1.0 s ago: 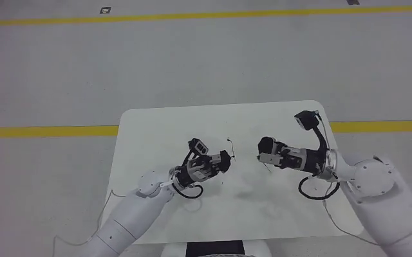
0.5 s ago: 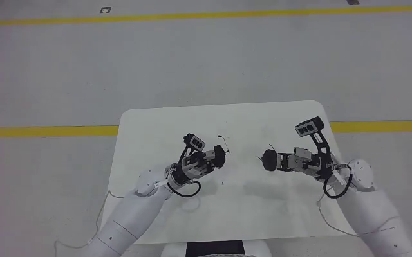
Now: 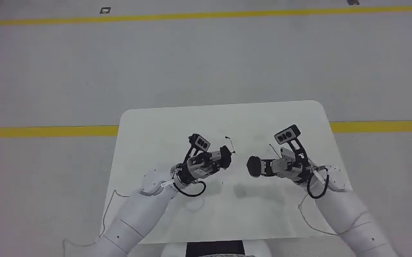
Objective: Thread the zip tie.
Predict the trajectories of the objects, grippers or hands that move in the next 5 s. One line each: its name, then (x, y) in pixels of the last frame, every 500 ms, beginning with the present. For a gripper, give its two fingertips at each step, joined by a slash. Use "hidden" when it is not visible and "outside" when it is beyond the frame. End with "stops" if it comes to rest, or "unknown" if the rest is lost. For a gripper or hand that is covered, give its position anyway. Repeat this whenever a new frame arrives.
black zip tie: (232, 146) (235, 146) (237, 145) (239, 145) (239, 145) (239, 145) (240, 145) (242, 148) (241, 153) (239, 156) (238, 159)
robot's right gripper: (285, 150)/(247, 167) (277, 148)/(241, 168) (278, 143)/(240, 165) (258, 146)/(240, 158) (251, 146)/(239, 155) (247, 147)/(240, 152) (244, 149)/(243, 150) (241, 151)/(240, 151) (236, 158)/(236, 158) (234, 160)/(234, 160) (245, 148)/(238, 156)

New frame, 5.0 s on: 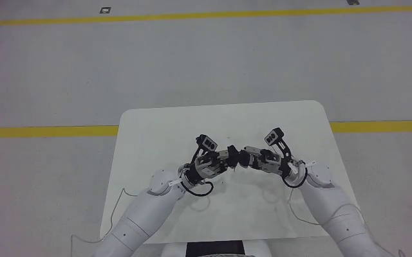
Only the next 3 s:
robot's right gripper: (245, 148)/(238, 156) (300, 131)/(262, 144) (301, 129)/(265, 140) (306, 127)/(280, 132) stops

